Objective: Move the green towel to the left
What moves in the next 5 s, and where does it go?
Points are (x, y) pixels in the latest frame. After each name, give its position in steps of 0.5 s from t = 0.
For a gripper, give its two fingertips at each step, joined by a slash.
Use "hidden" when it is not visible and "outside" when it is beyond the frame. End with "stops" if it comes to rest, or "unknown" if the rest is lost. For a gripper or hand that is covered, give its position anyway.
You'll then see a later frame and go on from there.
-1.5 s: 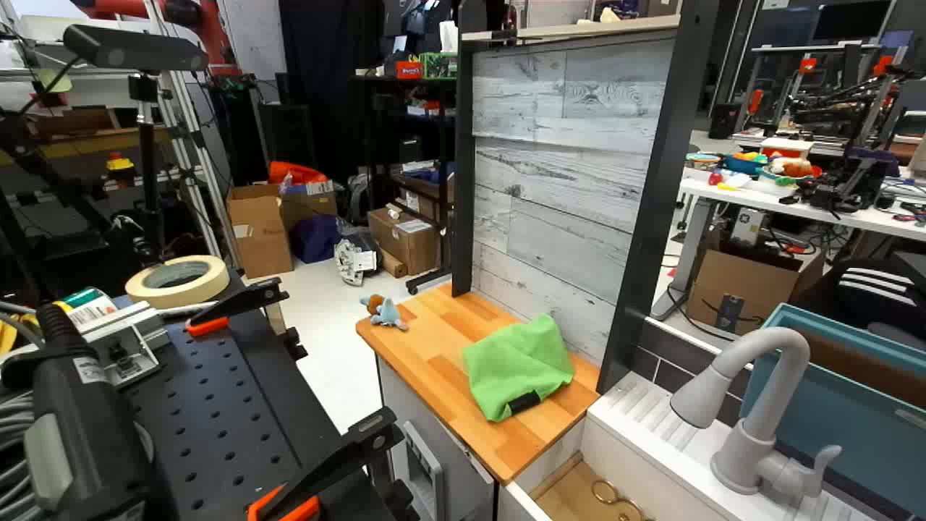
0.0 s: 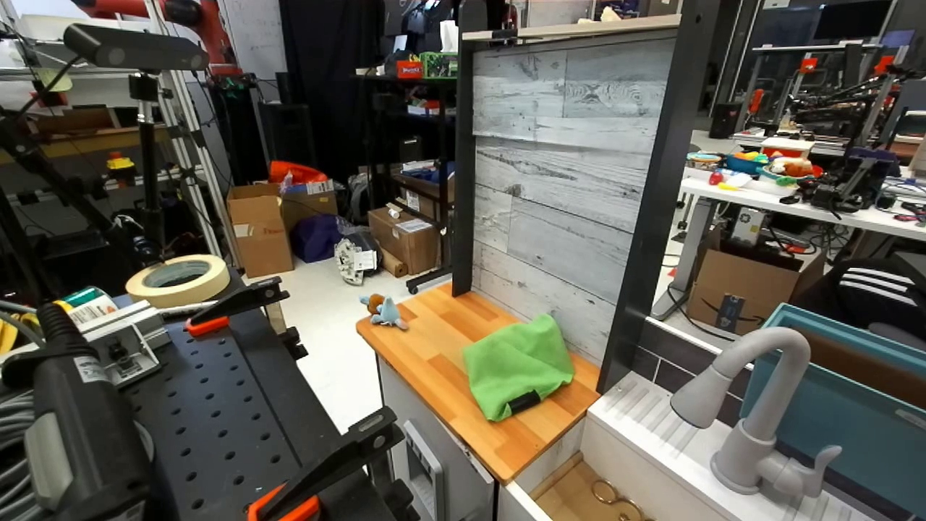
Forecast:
green towel: (517, 368) (517, 368) (517, 368) (517, 368) (517, 368) (517, 368) (517, 368) (517, 368) (517, 368) (501, 356) (486, 345)
gripper: outside (426, 115)/(431, 100) (451, 279)/(456, 249) (456, 324)/(457, 292) (464, 323)/(465, 289) (505, 329)/(506, 294) (511, 390)/(510, 349) (523, 414)/(518, 371) (522, 404)/(516, 364) (513, 407)/(505, 369) (503, 395)/(492, 362)

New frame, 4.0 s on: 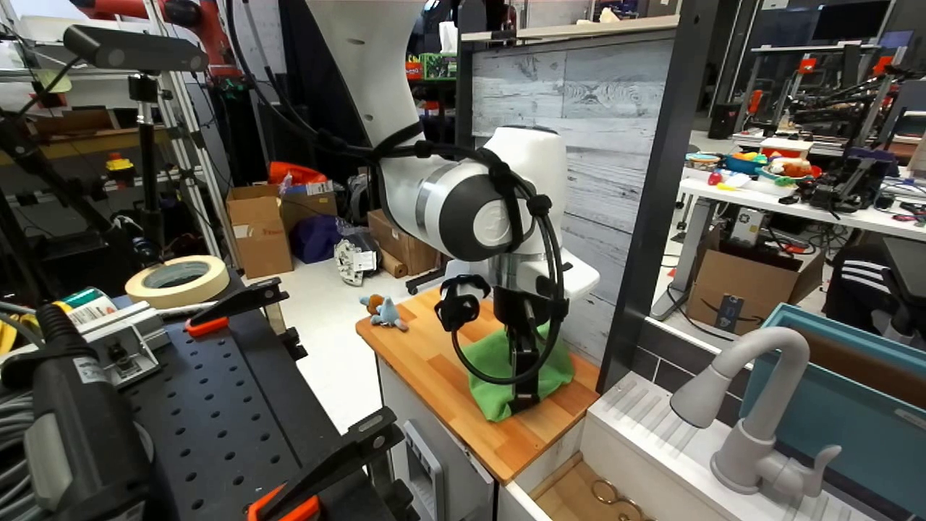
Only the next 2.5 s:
green towel: (517, 368) (501, 356) (486, 345) (469, 331) (455, 319) (450, 316)
gripper: (522, 404)/(516, 364) (513, 407)/(505, 369) (503, 395)/(492, 362) (480, 367)/(468, 340) (462, 351)/(450, 327) (457, 334)/(449, 309)

